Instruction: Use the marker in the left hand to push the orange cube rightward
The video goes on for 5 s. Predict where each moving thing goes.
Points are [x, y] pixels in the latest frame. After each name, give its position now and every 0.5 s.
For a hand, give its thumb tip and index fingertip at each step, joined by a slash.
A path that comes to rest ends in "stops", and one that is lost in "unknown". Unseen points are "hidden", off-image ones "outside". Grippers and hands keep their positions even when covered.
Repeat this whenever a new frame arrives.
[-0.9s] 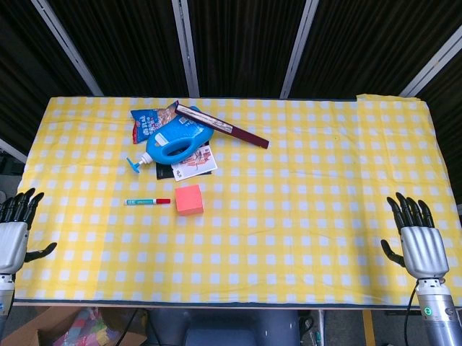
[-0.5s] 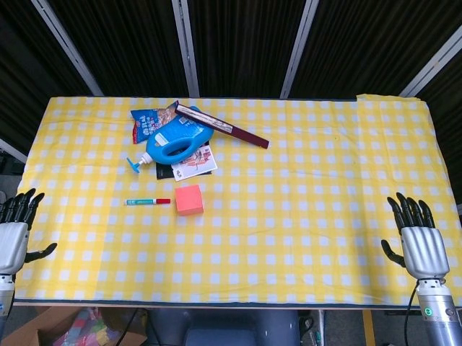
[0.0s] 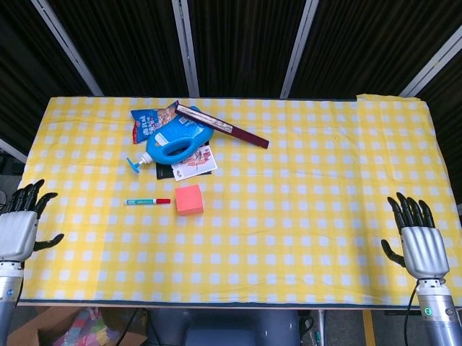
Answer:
teal marker with red cap: [147, 202] [147, 202] [147, 202] [147, 202] [148, 204] [147, 203] [159, 202] [182, 206] [183, 207] [199, 209] [222, 214]
orange cube: [189, 200] [189, 200] [189, 200] [189, 200] [189, 200] [189, 200] [194, 202] [216, 207] [220, 208] [235, 209] [256, 211]
left robot hand: [63, 235]/[56, 194] [93, 209]/[93, 192] [116, 206]/[116, 193] [132, 205]/[133, 195] [136, 206]/[136, 199] [135, 206]/[135, 200] [147, 205]/[148, 199] [170, 207]/[171, 201] [171, 209]/[173, 202] [187, 211]/[188, 204] [209, 215]/[211, 209]

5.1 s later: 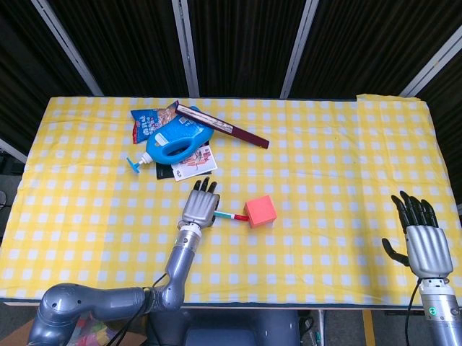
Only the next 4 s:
teal marker with red cap: [227, 216] [221, 212] [230, 210] [247, 216] [247, 215] [200, 206] [158, 203] [148, 204] [148, 203]
orange cube: [260, 211] [261, 211] [265, 210] [281, 213] [288, 214] stops
left robot hand: [214, 216]/[216, 210] [209, 213]/[210, 207] [217, 213]/[218, 206] [234, 217]/[236, 210] [234, 216]/[236, 210] [187, 208]/[188, 201] [145, 206]/[145, 199] [132, 210]/[133, 191] [113, 211]/[113, 175]

